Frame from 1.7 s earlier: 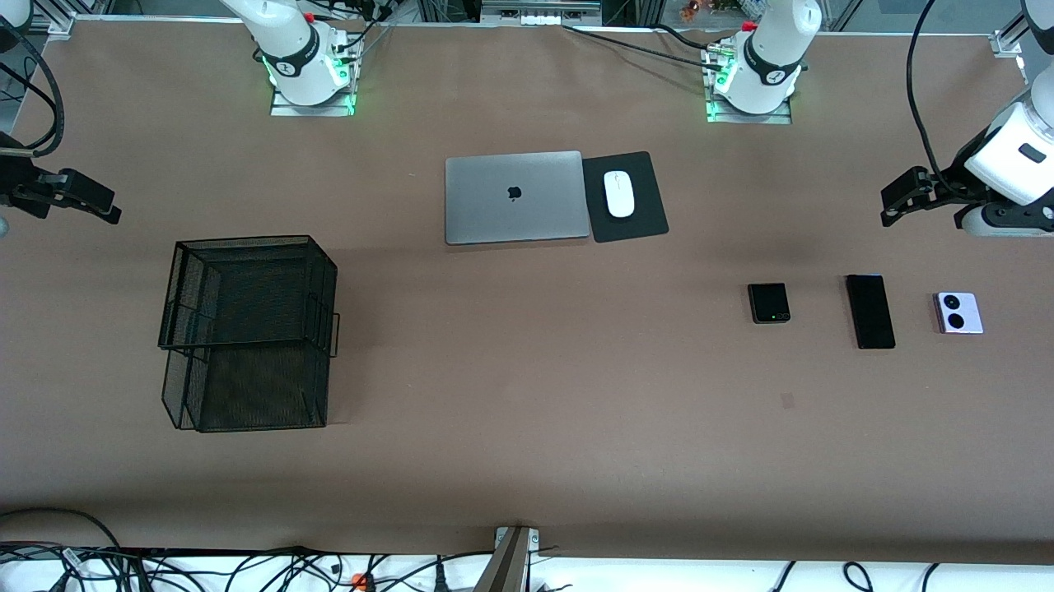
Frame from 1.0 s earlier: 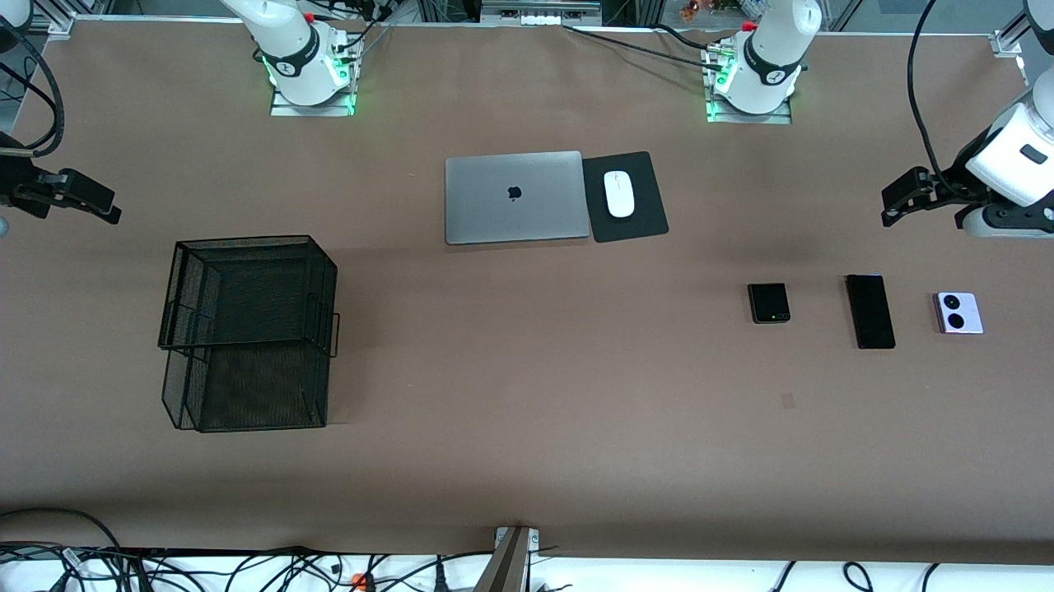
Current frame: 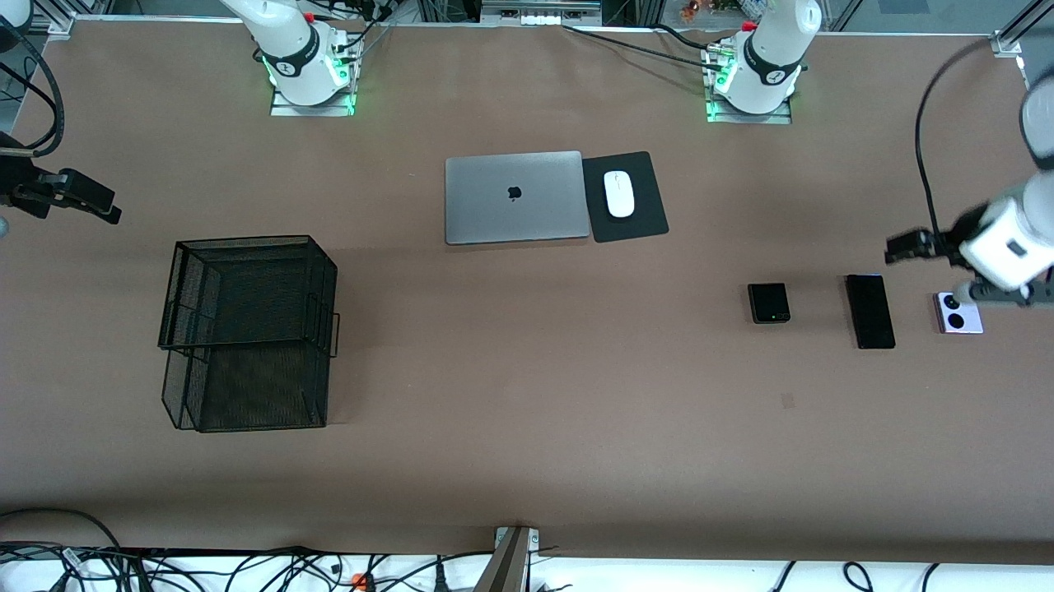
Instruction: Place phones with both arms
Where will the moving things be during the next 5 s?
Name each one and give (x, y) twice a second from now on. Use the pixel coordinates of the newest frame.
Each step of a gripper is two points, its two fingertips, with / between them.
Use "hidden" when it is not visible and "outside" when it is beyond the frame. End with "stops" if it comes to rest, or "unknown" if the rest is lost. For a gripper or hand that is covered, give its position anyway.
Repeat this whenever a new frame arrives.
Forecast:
long black smartphone: (870, 311) (870, 311) (870, 311) (870, 311) (868, 310) (863, 307) (859, 305) (725, 302) (573, 296) (538, 308) (538, 311)
robot's left gripper: (888, 258)/(947, 259) (893, 320)/(944, 324) (869, 329)/(916, 333) (854, 318)/(898, 322) (851, 314)/(893, 318) (853, 314)/(887, 317) (848, 304)/(885, 312) (698, 302)/(739, 310) (543, 297)/(580, 302) (520, 312)/(554, 315) (529, 314)/(573, 317)
robot's right gripper: (50, 213)/(115, 219) (49, 214)/(115, 219) (53, 230)/(118, 236) (54, 231)/(119, 237) (53, 230)/(118, 236) (54, 230)/(119, 235) (53, 231)/(119, 234) (53, 232)/(120, 234) (55, 232)/(121, 234) (60, 236)/(126, 237) (64, 240)/(128, 242)

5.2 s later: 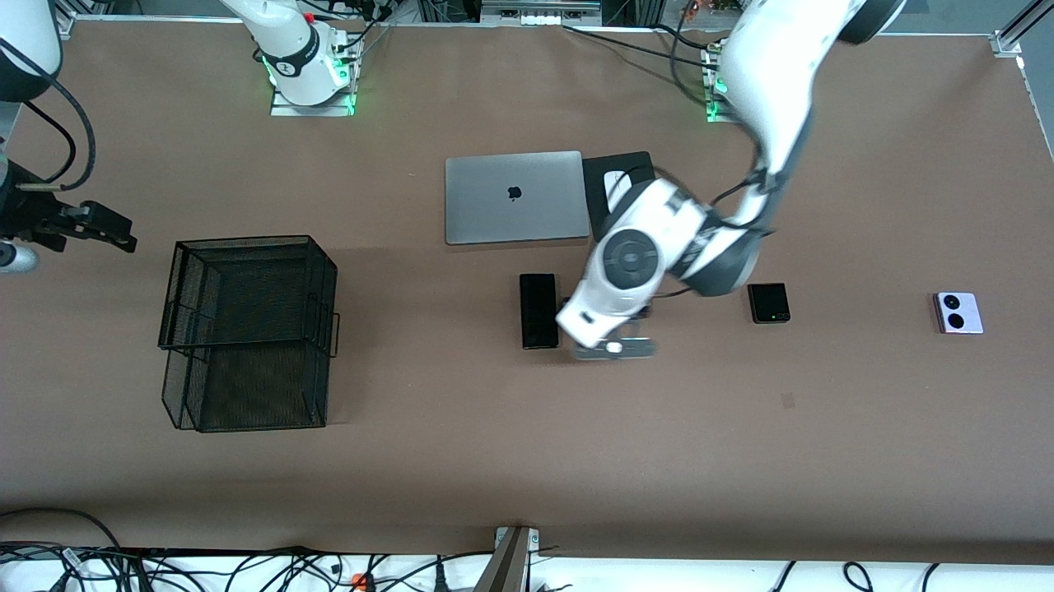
long black smartphone: (538, 311) (538, 311) (538, 311) (538, 311) (538, 311) (538, 311) (538, 311) (538, 311) (515, 308) (474, 304) (432, 299)
robot's left gripper: (575, 316)/(622, 315) (703, 314)/(757, 308) (778, 314)/(829, 315) (761, 313)/(806, 316) (750, 302)/(794, 304) (753, 297)/(796, 298) (748, 297)/(790, 297) (750, 298)/(784, 298) (749, 300)/(784, 300) (748, 299)/(783, 300) (740, 307)/(778, 309)
robot's right gripper: (67, 246)/(131, 248) (179, 276)/(239, 274) (352, 273)/(408, 277) (472, 271)/(524, 275) (505, 299)/(551, 301) (508, 306)/(552, 307) (514, 306)/(556, 306) (518, 307)/(557, 306) (522, 309)/(556, 308) (516, 296)/(554, 297) (404, 286)/(449, 289)

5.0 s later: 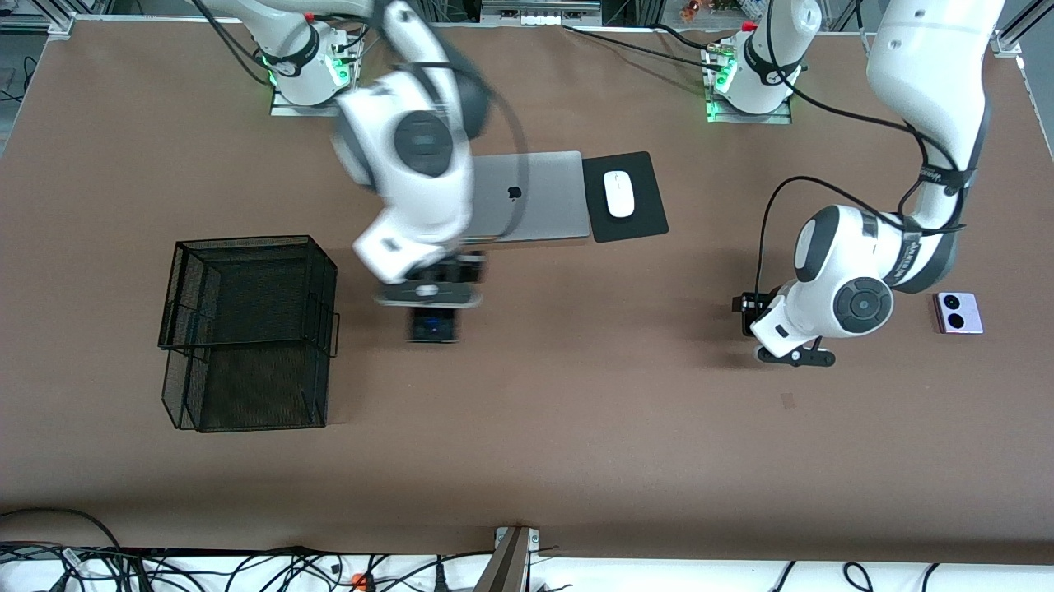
long black smartphone: (435, 299) (290, 279) (265, 275) (268, 289) stops
black folded flip phone: (762, 312) (678, 314) (572, 309) (536, 309) stops
robot's left gripper: (741, 306)/(778, 309) (658, 307)/(696, 309) (555, 306)/(592, 303) (519, 304)/(553, 301) (521, 309)/(562, 304) (603, 295)/(650, 286) (733, 295)/(785, 287) (843, 297)/(897, 295) (945, 284)/(1008, 286) (961, 297)/(1019, 301) (943, 298)/(994, 301)
robot's right gripper: (408, 286)/(453, 289) (265, 268)/(309, 270) (245, 267)/(286, 268) (248, 283)/(288, 285) (243, 283)/(291, 287) (210, 263)/(266, 267) (354, 261)/(407, 273) (473, 274)/(519, 290) (513, 292)/(558, 298) (512, 307)/(555, 309) (512, 311)/(554, 312)

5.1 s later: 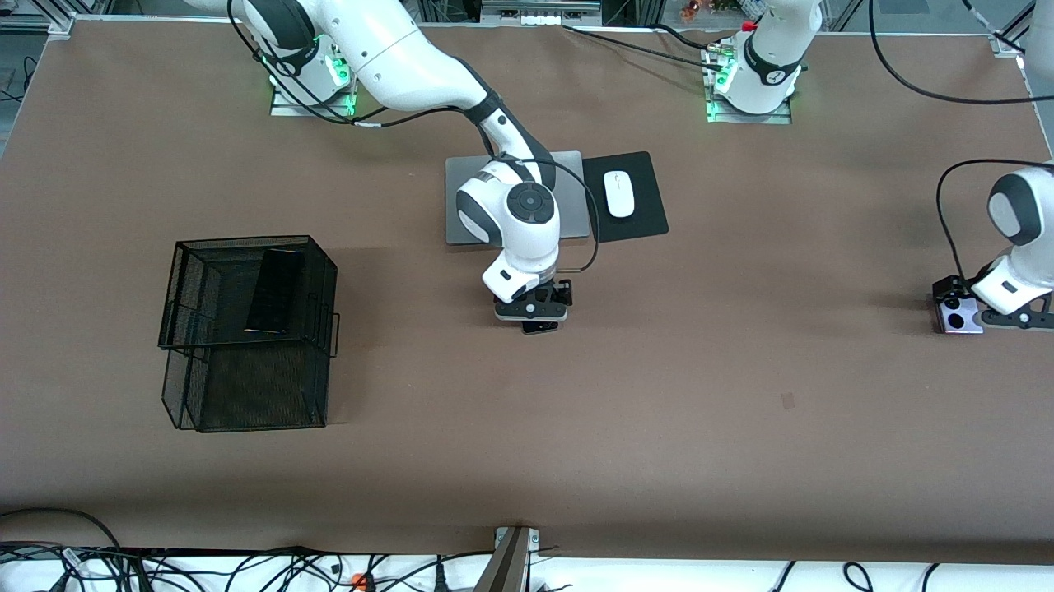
black folded flip phone: (538, 312) (538, 312) (538, 312) (538, 312) (525, 309) (463, 304) (376, 304) (289, 304) (214, 304) (214, 304) hidden
lavender folded flip phone: (959, 312) (959, 313) (960, 314) (961, 315) (974, 314) (965, 300) (819, 302) (674, 304) (548, 306) stops
robot's left gripper: (939, 300)/(990, 303) (942, 315)/(989, 316) (938, 316)/(983, 317) (939, 318)/(978, 319) (954, 315)/(993, 320) (953, 301)/(997, 310) (792, 310)/(837, 318) (597, 306)/(637, 304) (533, 311)/(568, 308) (528, 310)/(569, 306) (612, 305)/(663, 298)
robot's right gripper: (511, 311)/(554, 312) (513, 311)/(555, 312) (517, 307)/(559, 308) (520, 309)/(555, 309) (516, 302)/(553, 304) (425, 296)/(470, 301) (247, 300)/(292, 304) (189, 291)/(230, 294) (194, 296)/(235, 299) (169, 303)/(219, 306) (195, 291)/(248, 298)

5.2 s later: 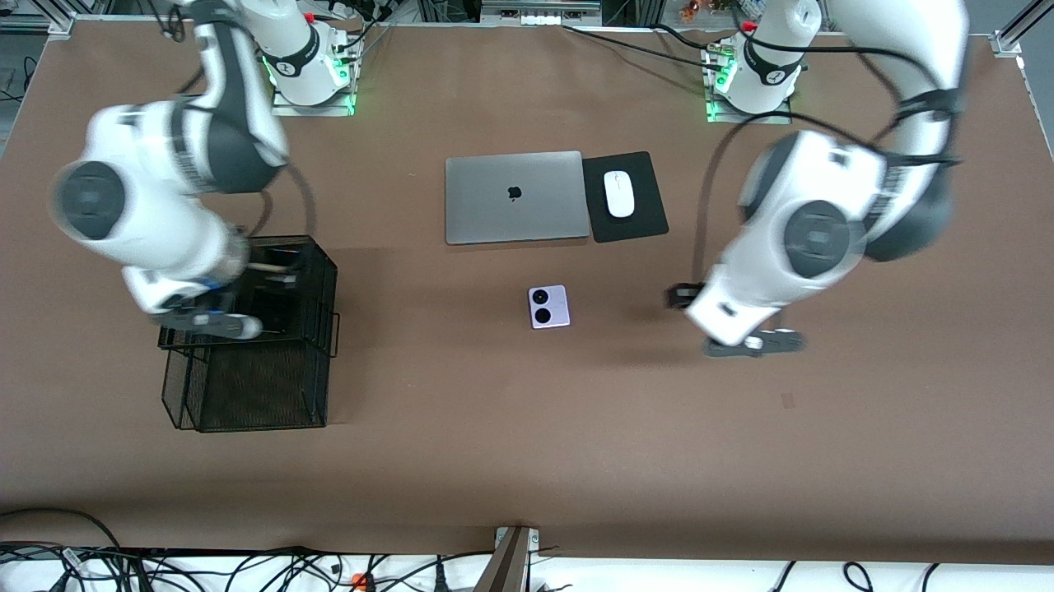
lavender folded flip phone: (548, 306) (548, 306) (548, 306) (548, 306) (548, 306) (548, 306) (548, 306) (548, 307) (536, 303) (482, 310) (356, 356)
robot's left gripper: (676, 304)/(731, 299) (802, 261)/(863, 263) (871, 227)/(937, 223) (884, 212)/(949, 206) (877, 212)/(942, 208) (874, 215)/(939, 211) (876, 224)/(941, 219) (875, 224)/(940, 220) (873, 223)/(938, 220) stops
robot's right gripper: (251, 287)/(303, 295) (411, 287)/(458, 303) (504, 290)/(549, 301) (522, 303)/(566, 304) (522, 310)/(564, 312) (526, 306)/(568, 307) (527, 309)/(566, 310) (526, 310)/(563, 310) (523, 299)/(563, 301) (452, 302)/(497, 308) (283, 352)/(332, 351)

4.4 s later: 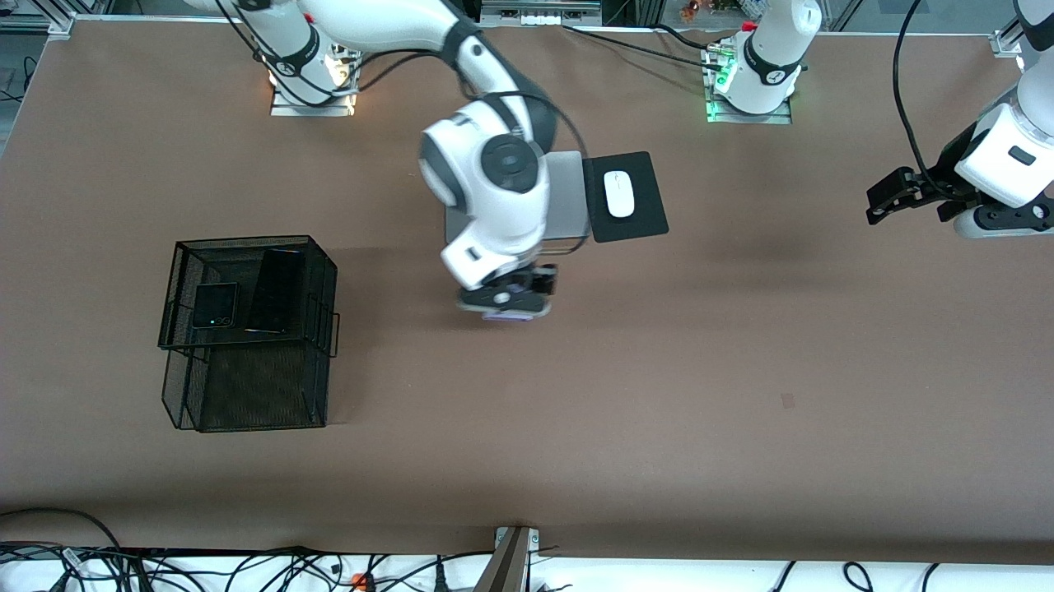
lavender folded flip phone: (511, 299) (385, 345) (259, 391) (240, 412) (246, 410) stops
robot's right gripper: (484, 295)/(529, 300) (319, 338)/(367, 340) (207, 390)/(255, 382) (222, 412)/(265, 405) (228, 410)/(270, 404) (209, 400)/(257, 395) (166, 366)/(218, 361) (126, 290)/(186, 290) (81, 224)/(144, 228) (49, 199)/(113, 205) (52, 198)/(117, 205)

